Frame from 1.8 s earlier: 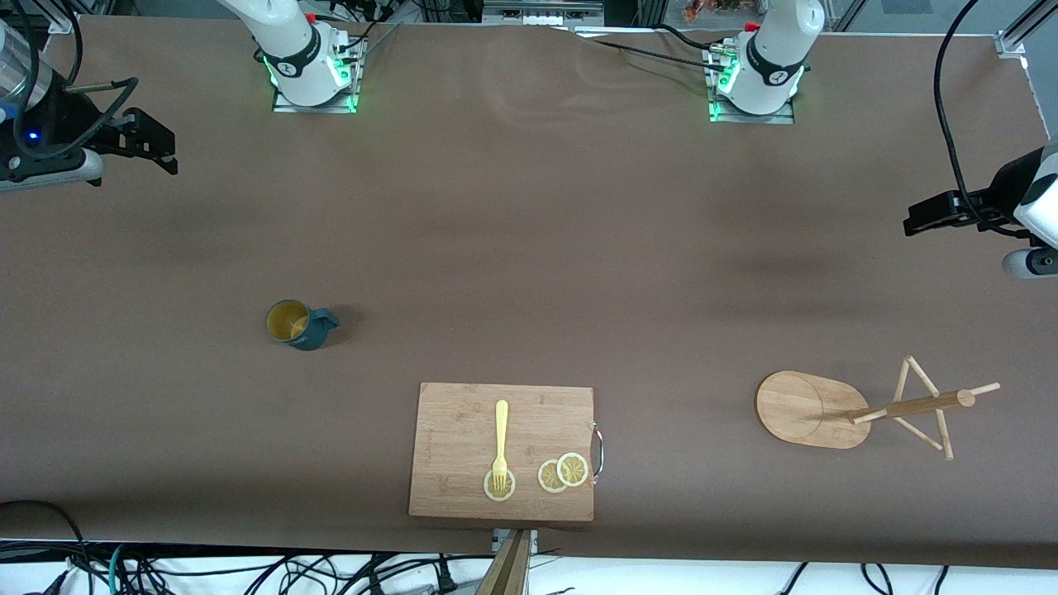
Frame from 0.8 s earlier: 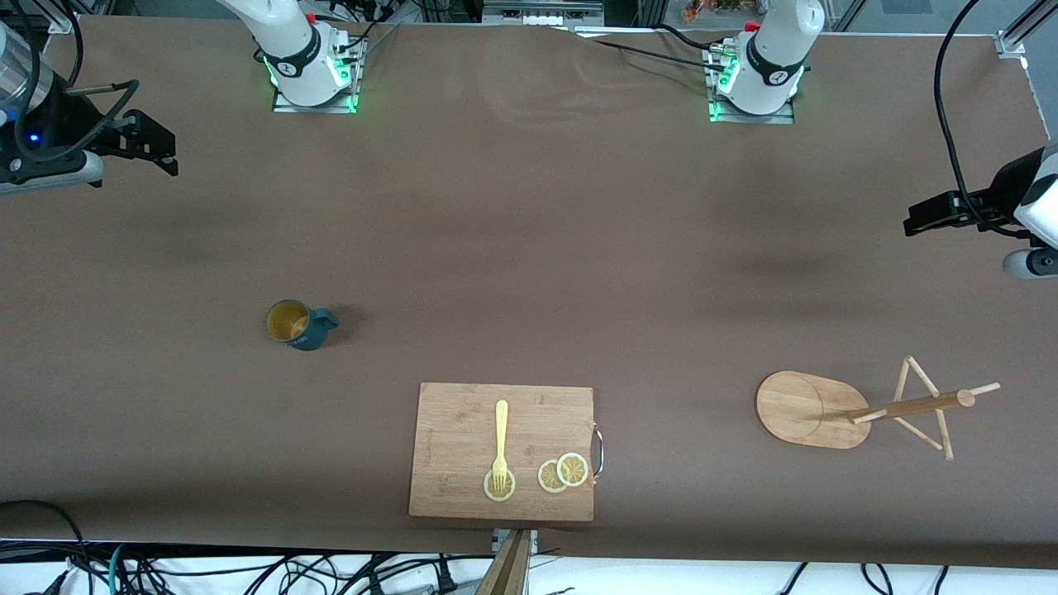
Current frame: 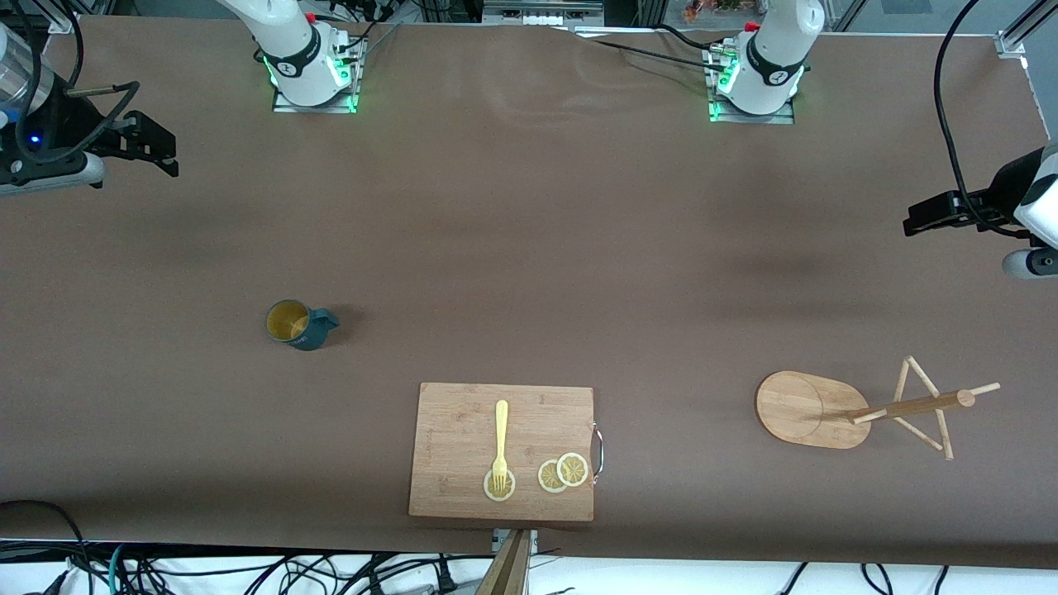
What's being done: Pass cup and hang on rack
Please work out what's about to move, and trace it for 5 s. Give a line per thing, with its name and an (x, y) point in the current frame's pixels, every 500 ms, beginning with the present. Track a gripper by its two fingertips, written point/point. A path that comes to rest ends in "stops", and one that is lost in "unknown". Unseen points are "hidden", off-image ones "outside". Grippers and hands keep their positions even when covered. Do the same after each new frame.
teal mug with yellow interior: (301, 326) (301, 326) (301, 326) (301, 326) (301, 326) (301, 326) (301, 326) (303, 327) (306, 329) (314, 331) (401, 309)
robot's right gripper: (104, 183)/(173, 173) (144, 224)/(206, 213) (197, 285)/(252, 273) (225, 326)/(271, 313) (240, 335)/(281, 322) (257, 338)/(286, 329) (256, 344)/(285, 336) (258, 338)/(283, 331) (267, 336)/(277, 334) (278, 335)/(280, 334) (356, 320)/(358, 319)

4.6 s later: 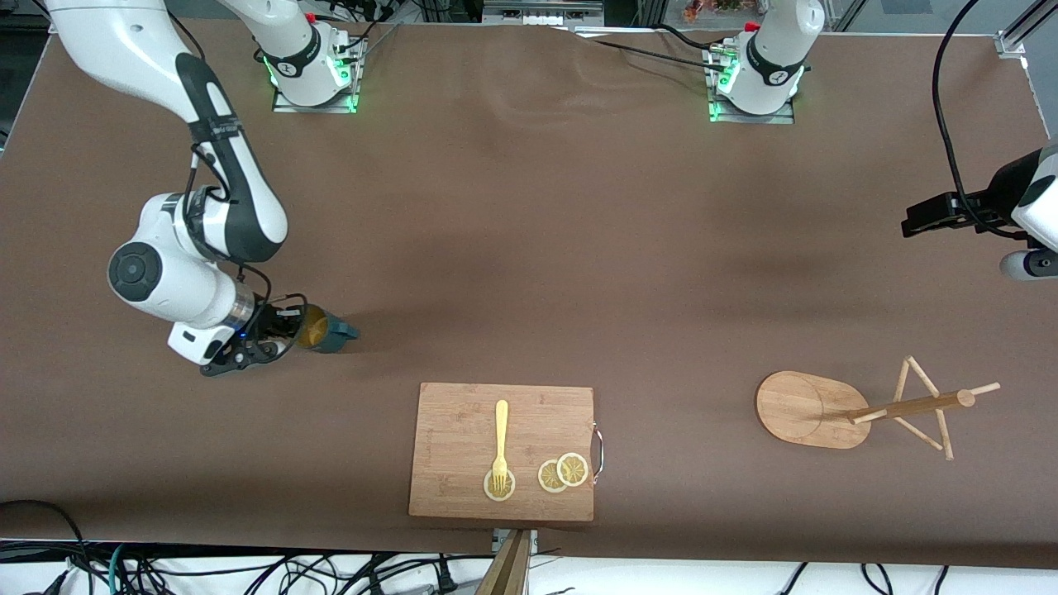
teal mug with yellow interior: (322, 331) (427, 302) (527, 268) (597, 239) (613, 229) stops
robot's left gripper: (906, 229)/(972, 225) (906, 229)/(972, 225) (906, 229)/(972, 225) (907, 229)/(973, 225) (907, 230)/(973, 226) (901, 237)/(965, 232) (889, 239)/(953, 235) (844, 223)/(899, 239) (779, 206)/(808, 243) (723, 225)/(742, 269) (686, 232)/(695, 277)
robot's right gripper: (290, 334)/(292, 333) (386, 312)/(388, 311) (513, 267)/(515, 267) (584, 234)/(585, 233) (595, 228)/(597, 227) (595, 229)/(598, 228) (583, 222)/(612, 216) (465, 248)/(523, 249) (260, 247)/(324, 244) (172, 195)/(238, 190) (137, 176)/(202, 170)

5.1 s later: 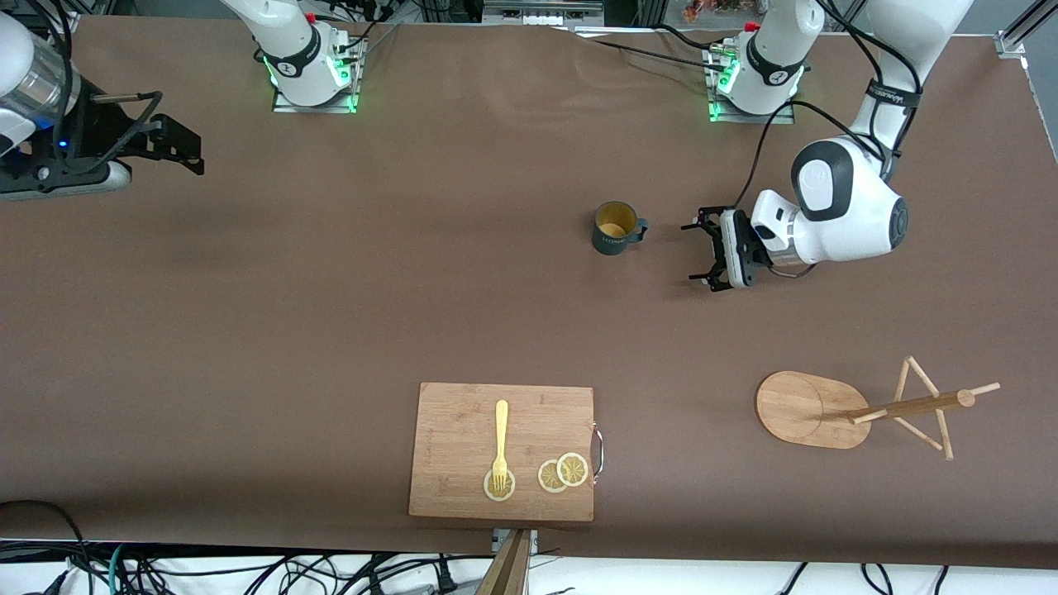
teal mug with yellow interior: (617, 228) (617, 228) (617, 228) (617, 228) (617, 228) (616, 228) (617, 233) (643, 246) (727, 254) (808, 269) (863, 306)
robot's left gripper: (683, 230)/(691, 275) (670, 224)/(673, 267) (662, 225)/(664, 266) (653, 222)/(657, 261) (636, 218)/(642, 257) (632, 219)/(636, 251) (630, 231)/(631, 240) (643, 238)/(645, 248) (738, 232)/(739, 241) (815, 234)/(813, 238) (877, 270)/(869, 270)
robot's right gripper: (133, 177)/(198, 170) (117, 180)/(182, 174) (117, 195)/(182, 189) (119, 201)/(184, 194) stops

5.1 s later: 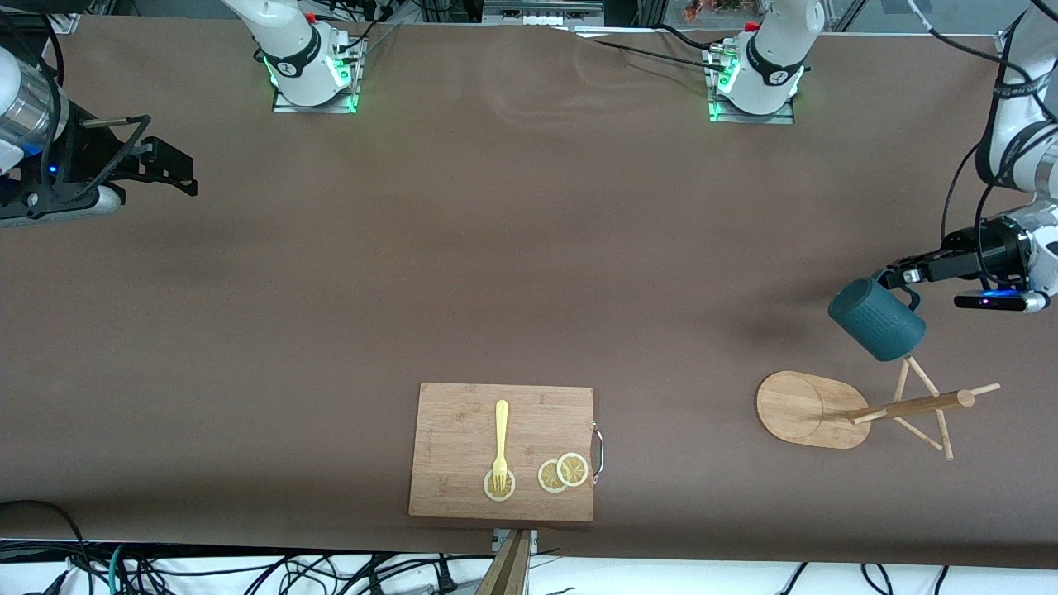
teal mug with yellow interior: (878, 317) (897, 358) (907, 368) stops
robot's left gripper: (885, 284)/(876, 284) (903, 321)/(891, 321) (912, 333)/(899, 332) (917, 333)/(904, 332) (917, 334)/(894, 333) (920, 307)/(875, 306) (913, 246)/(892, 250) (904, 240)/(924, 248) (903, 258)/(962, 268) (930, 235)/(997, 244) (921, 200)/(986, 199)

